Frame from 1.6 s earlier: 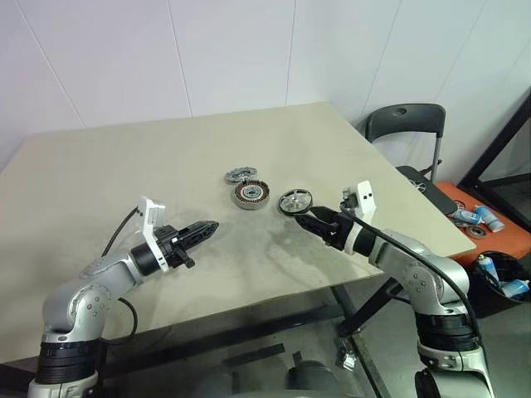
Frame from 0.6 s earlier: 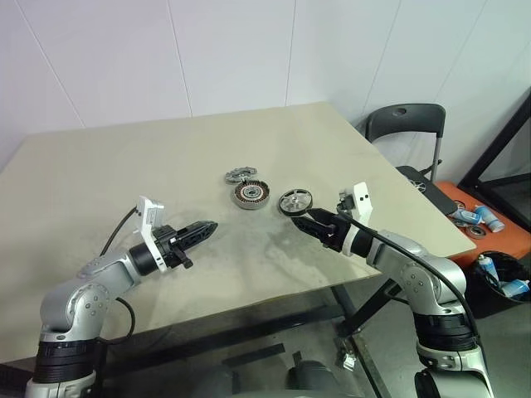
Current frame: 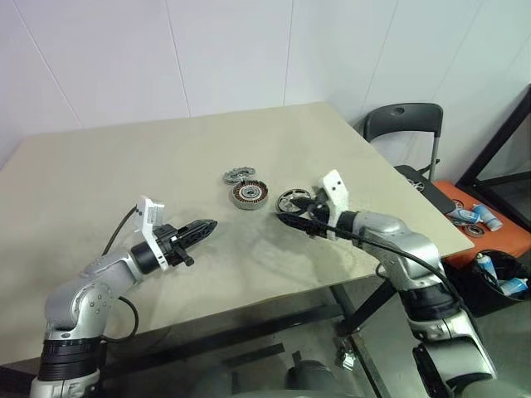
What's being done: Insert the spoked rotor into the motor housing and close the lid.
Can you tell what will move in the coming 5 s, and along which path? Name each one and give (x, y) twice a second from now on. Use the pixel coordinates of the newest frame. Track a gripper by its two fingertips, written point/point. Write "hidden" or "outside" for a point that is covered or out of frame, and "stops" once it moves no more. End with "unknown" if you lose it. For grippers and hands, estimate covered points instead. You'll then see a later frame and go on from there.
motor housing with copper coils: (250, 195) (248, 194) (246, 194) (245, 193) (246, 195) (249, 198) (247, 200) (253, 221) (259, 237) (259, 241) (258, 242)
gray metal lid: (239, 175) (237, 175) (236, 174) (234, 174) (241, 175) (272, 178) (270, 182) (263, 197) (261, 208) (261, 212) (258, 213)
left gripper: (217, 222)/(213, 220) (211, 228)/(207, 226) (205, 234)/(201, 233) (199, 237)/(195, 236) (198, 240)/(194, 240) (199, 241)/(195, 241) (200, 236)/(196, 236) (197, 235)/(193, 235) (198, 232)/(194, 232) (201, 228)/(197, 228) (203, 229)/(199, 229)
right gripper: (276, 215)/(290, 201) (254, 209)/(268, 195) (232, 203)/(246, 189) (235, 204)/(246, 190) (236, 206)/(243, 194) (236, 209)/(244, 198) (234, 209)/(241, 199) (251, 235)/(255, 225) (264, 253)/(267, 244) (267, 256)/(270, 247) (269, 257)/(273, 247)

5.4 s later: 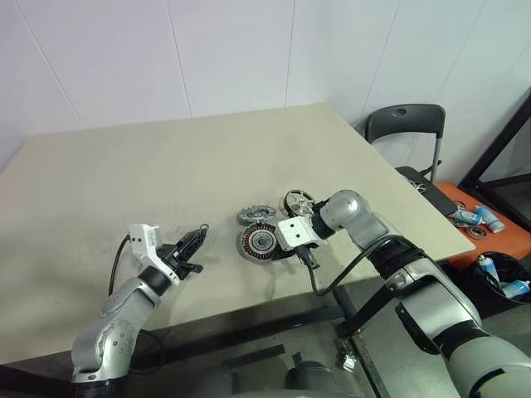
left gripper: (207, 229)/(202, 229) (211, 226)/(207, 225) (216, 217)/(212, 216) (155, 206)/(151, 203) (188, 223)/(176, 217) (212, 228)/(191, 216) (219, 230)/(197, 216) (222, 227)/(199, 213) (222, 226)/(201, 214) (218, 225)/(204, 218) (213, 226)/(206, 222)
right gripper: (271, 259)/(275, 248) (273, 260)/(265, 242) (292, 212)/(304, 200) (276, 219)/(302, 208) (285, 212)/(310, 202) (292, 209)/(315, 199) (293, 211)/(316, 200) (296, 215)/(317, 205) stops

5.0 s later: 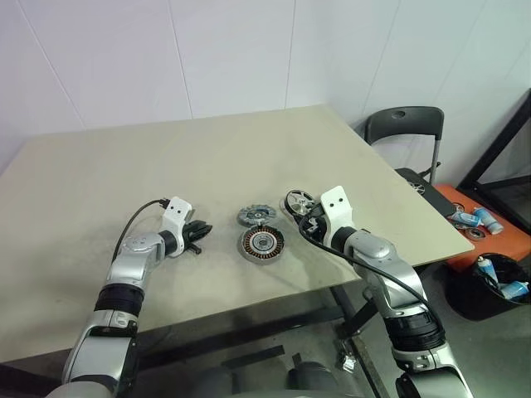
small metal ring: (205, 226) hidden hidden hidden hidden hidden hidden hidden (269, 241) stops
left gripper: (212, 226)/(206, 222) (212, 222)/(205, 219) (229, 199)/(223, 193) (265, 224)/(261, 214) (272, 238)/(269, 230) (273, 243)/(270, 237) (276, 243)/(272, 237) (277, 245)/(272, 235) (279, 247)/(268, 228) (263, 233)/(252, 215) (230, 193)/(218, 186)
right gripper: (293, 216)/(315, 206) (292, 219)/(314, 209) (291, 217)/(314, 208) (291, 217)/(313, 209) (292, 219)/(314, 211) (292, 220)/(314, 211) (292, 220)/(314, 212) (292, 221)/(314, 212) (292, 221)/(314, 212) (290, 221)/(311, 213) (278, 221)/(290, 217)

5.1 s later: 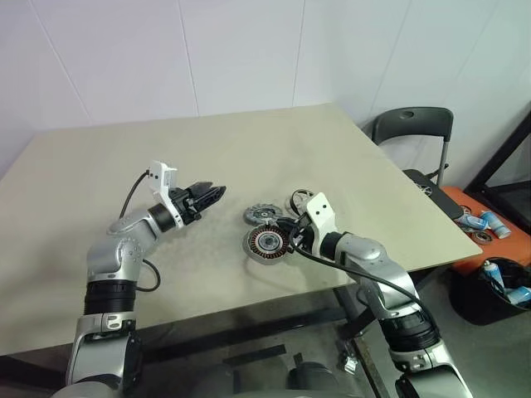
left gripper: (226, 187)/(213, 182) (238, 216)/(227, 211) (237, 219)/(226, 213) (237, 223)/(226, 217) (236, 224)/(226, 218) (236, 224)/(225, 218) (236, 223)/(225, 217) (236, 223)/(224, 217) (236, 222)/(224, 216) (235, 222)/(223, 216) (241, 221)/(229, 214)
right gripper: (276, 221)/(287, 218) (265, 233)/(272, 229) (264, 233)/(270, 229) (263, 234)/(269, 230) (263, 228)/(268, 224) (262, 233)/(268, 229) (263, 236)/(268, 232) (263, 233)/(268, 229) (262, 230)/(268, 226) (262, 235)/(267, 231) (304, 192)/(313, 185)

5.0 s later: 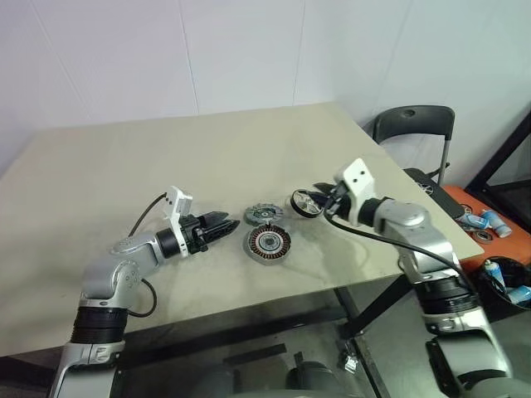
spoked rotor: (307, 203) (301, 201) (301, 201) (301, 202) (301, 203) (301, 202) (299, 199) (304, 210) (302, 222) (291, 228) (279, 234)
left gripper: (241, 221)/(229, 214) (253, 231)/(241, 218) (253, 236)/(241, 225) (250, 240)/(239, 228) (250, 241)/(239, 229) stops
right gripper: (304, 192)/(313, 185) (290, 206)/(299, 190) (283, 216)/(295, 197) (282, 215)/(296, 197) (288, 220)/(297, 202) (294, 219)/(299, 205) (295, 214)/(299, 203) (301, 226)/(304, 214) (299, 238)/(301, 226) (290, 244)/(290, 233) (281, 251)/(280, 239)

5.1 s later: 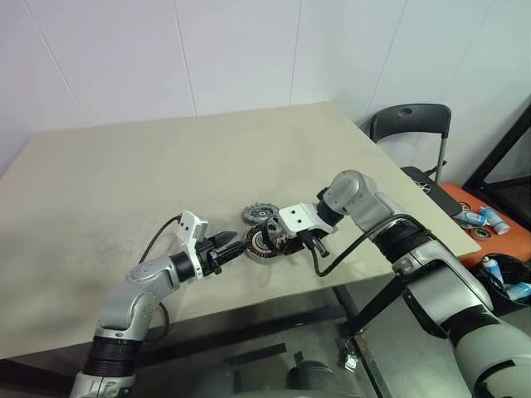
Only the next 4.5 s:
spoked rotor: (276, 235) (268, 229) (265, 227) (260, 234) (262, 236) hidden hidden hidden hidden hidden
left gripper: (249, 244)/(237, 233) (248, 245)/(236, 235) (249, 243)/(237, 234) (249, 243)/(237, 234) (248, 245)/(236, 235) (247, 248)/(235, 238) (245, 253)/(232, 243) (242, 256)/(231, 246) (245, 242)/(234, 231) (248, 227)/(236, 216)
right gripper: (279, 252)/(278, 240) (273, 247)/(271, 234) (270, 246)/(269, 233) (266, 252)/(265, 239) (271, 260)/(261, 233) (279, 271)/(271, 245) (286, 282)/(283, 263) (295, 272)/(297, 259) (302, 243)/(308, 232) (309, 213)/(319, 205)

